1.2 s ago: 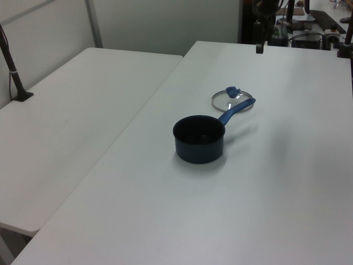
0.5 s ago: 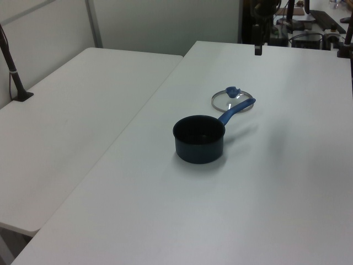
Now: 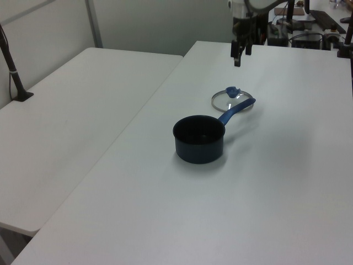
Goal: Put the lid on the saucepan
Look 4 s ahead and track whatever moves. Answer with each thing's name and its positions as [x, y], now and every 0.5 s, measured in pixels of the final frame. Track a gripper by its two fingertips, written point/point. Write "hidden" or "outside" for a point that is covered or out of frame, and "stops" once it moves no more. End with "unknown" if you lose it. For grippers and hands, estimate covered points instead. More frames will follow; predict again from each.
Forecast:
glass lid with blue knob: [233, 100] [233, 100] [233, 100] [233, 97] [231, 86] [220, 85] [206, 106] [198, 126] [197, 129]
gripper: [248, 56]/[238, 66] [237, 77]/[224, 87] [236, 88]/[225, 97] [235, 91]/[227, 97] [237, 75]/[228, 80] [224, 73]/[214, 79] [206, 92]/[196, 100] [199, 113]/[190, 121] [199, 117]/[189, 127]

